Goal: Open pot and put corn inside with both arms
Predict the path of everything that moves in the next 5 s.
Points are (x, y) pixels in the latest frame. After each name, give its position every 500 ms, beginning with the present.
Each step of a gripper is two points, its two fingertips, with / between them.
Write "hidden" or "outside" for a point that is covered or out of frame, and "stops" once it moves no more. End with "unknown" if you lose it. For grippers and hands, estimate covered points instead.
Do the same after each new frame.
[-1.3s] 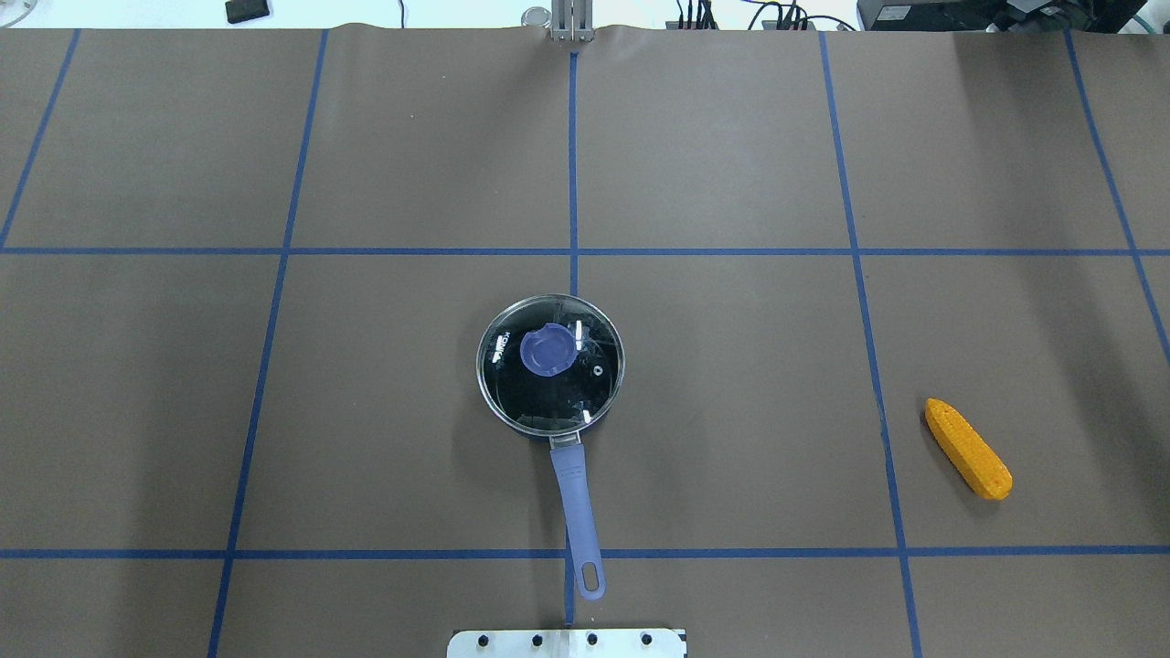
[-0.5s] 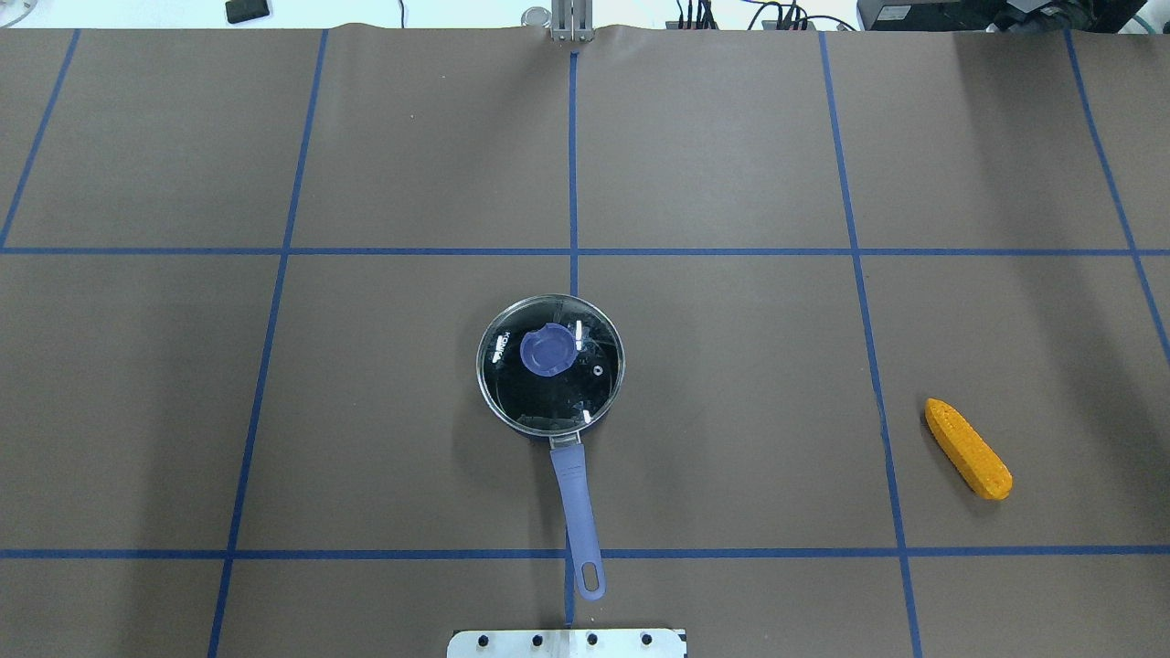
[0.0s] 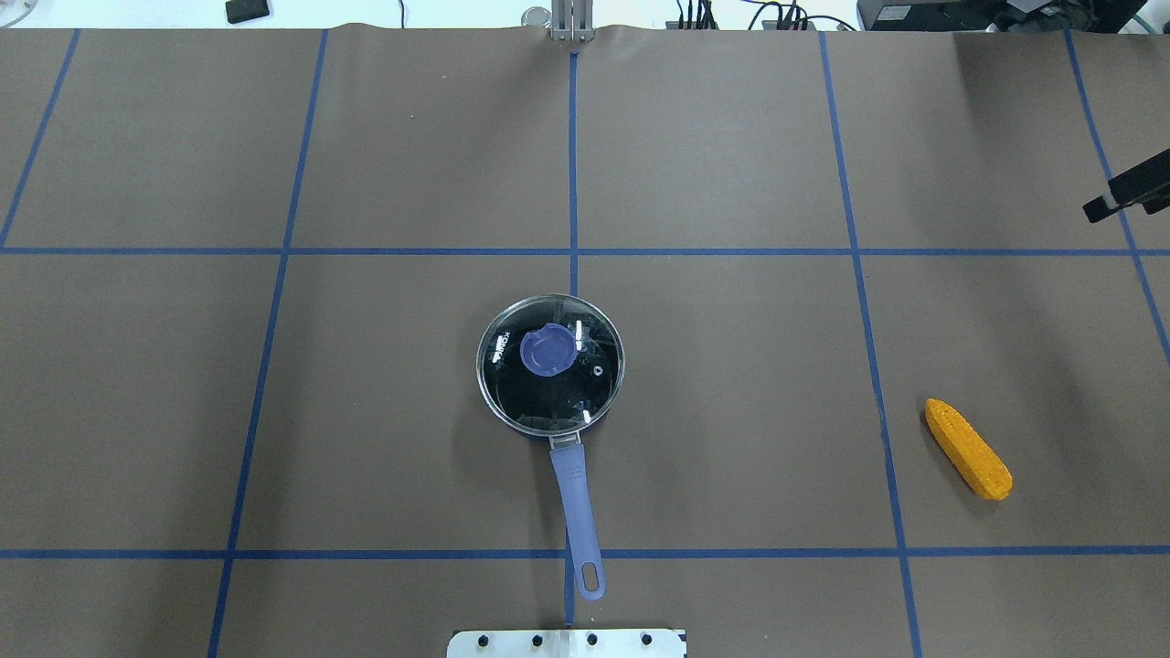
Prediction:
yellow corn cob: (967, 450) (967, 450) (967, 450) (967, 450) (967, 450) (968, 449) (972, 447) (970, 443) (968, 429) (958, 392) (938, 350)
robot's left gripper: outside outside outside outside outside/(46, 218) outside/(49, 217) outside/(49, 218) outside/(51, 218) (1, 221)/(72, 217) (170, 222)/(251, 212) (324, 283)/(414, 275)
robot's right gripper: (1090, 216)/(1143, 208) (1004, 287)/(1054, 264) (956, 356)/(1008, 325) (939, 410)/(990, 376) (946, 449)/(995, 413) (954, 466)/(996, 433) (959, 463)/(990, 438) (958, 458)/(982, 439) (953, 450)/(974, 433) (941, 401)/(964, 387) (919, 363)/(943, 350)

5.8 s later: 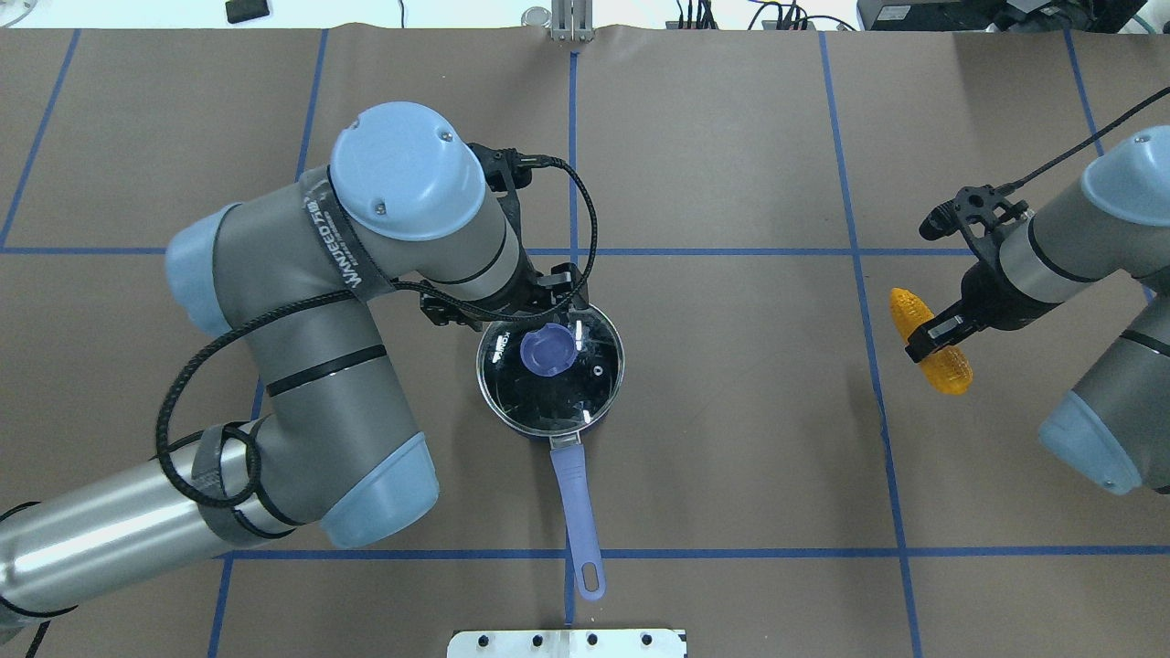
yellow corn cob: (931, 342) (927, 340) (927, 340) (927, 340) (925, 340) (924, 340) (924, 340) (923, 340) (922, 340) (909, 332) (830, 324)
glass lid with blue knob: (550, 364) (550, 364) (550, 364) (550, 364) (550, 364) (550, 364) (550, 364) (548, 365) (542, 364) (499, 364) (380, 360)
robot's left gripper: (481, 321)/(560, 313) (522, 318)/(597, 311) (518, 319)/(595, 313) (506, 325)/(584, 321) (513, 345)/(589, 343) (514, 352)/(586, 350) (517, 356)/(583, 355) (517, 358)/(572, 358) (522, 358)/(576, 357) (482, 358)/(538, 360) (342, 353)/(397, 364)
robot's right gripper: (912, 355)/(937, 342) (909, 353)/(933, 341) (908, 353)/(933, 340) (908, 354)/(933, 341) (907, 354)/(932, 341) (907, 355)/(932, 342) (906, 355)/(931, 342) (906, 354)/(930, 341) (906, 353)/(931, 340) (898, 351)/(923, 338) (817, 330)/(845, 319)

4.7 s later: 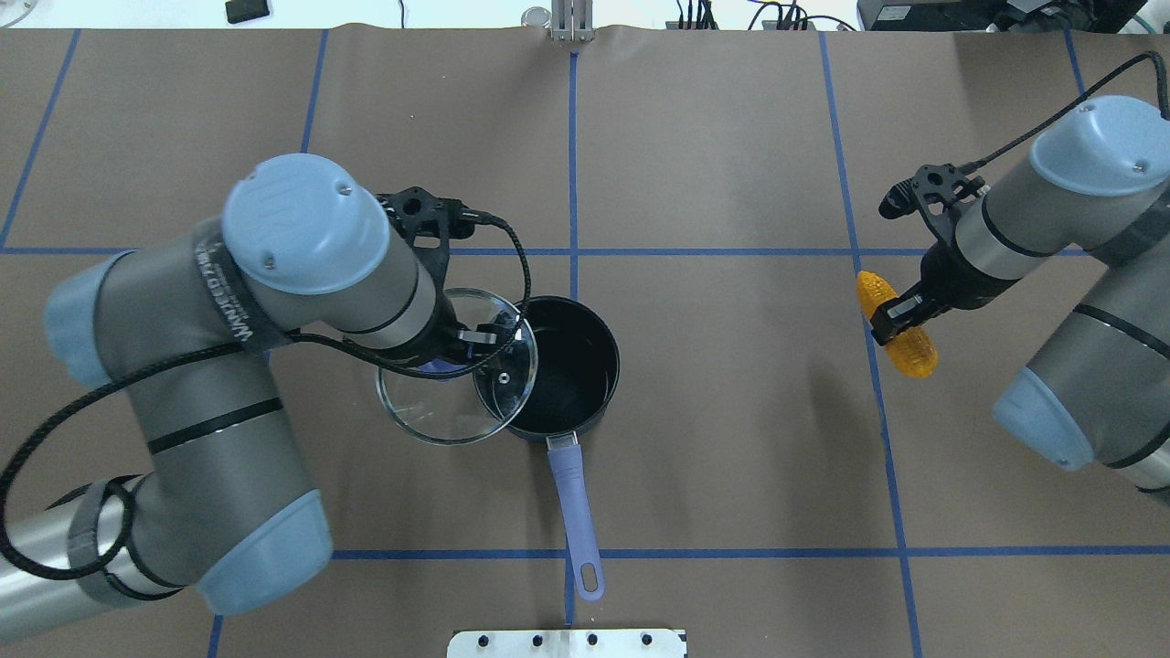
yellow corn cob: (896, 324) (782, 324) (703, 334) (627, 345) (551, 356) (547, 351) (537, 367) (530, 382) stops
glass lid with blue knob: (455, 366) (325, 355) (256, 356) (192, 357) (129, 358) (124, 361) (121, 362) (119, 363) (116, 366) (117, 369) (127, 369)
robot's left gripper: (426, 359)/(483, 364) (288, 345)/(342, 358) (187, 329)/(235, 346) (114, 334)/(157, 353) (92, 345)/(134, 364) (87, 349)/(129, 367) (86, 350)/(128, 368) (81, 353)/(123, 372) (80, 356)/(121, 374) (81, 356)/(123, 374) (92, 356)/(132, 374)
robot's right gripper: (877, 339)/(903, 327) (763, 335)/(792, 325) (645, 353)/(677, 345) (564, 370)/(598, 363) (529, 362)/(562, 355) (533, 358)/(565, 350) (519, 343)/(563, 332) (558, 315)/(629, 297) (738, 236)/(806, 222) (925, 190)/(989, 178) (1023, 207)/(1082, 195)

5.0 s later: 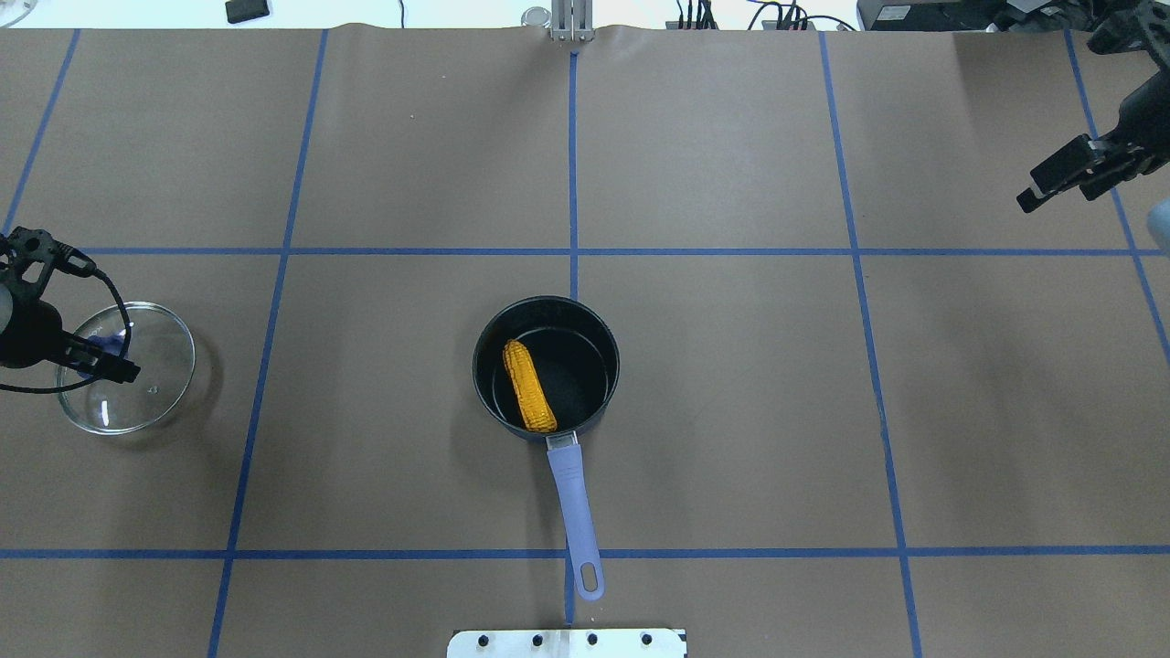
glass lid with blue knob: (126, 369) (138, 362) (144, 363) stops
robot's left gripper: (91, 356)/(132, 374) (103, 351)/(144, 369) (112, 350)/(152, 367) (103, 344)/(158, 369) (94, 331)/(148, 354) outside/(15, 292) outside outside outside outside outside
robot's right gripper: (1021, 207)/(1080, 195) (1043, 206)/(1099, 194) (1044, 206)/(1101, 194) (1044, 206)/(1101, 195) (1047, 209)/(1104, 198) (1059, 196)/(1116, 186) (1105, 177)/(1166, 172) outside outside outside outside

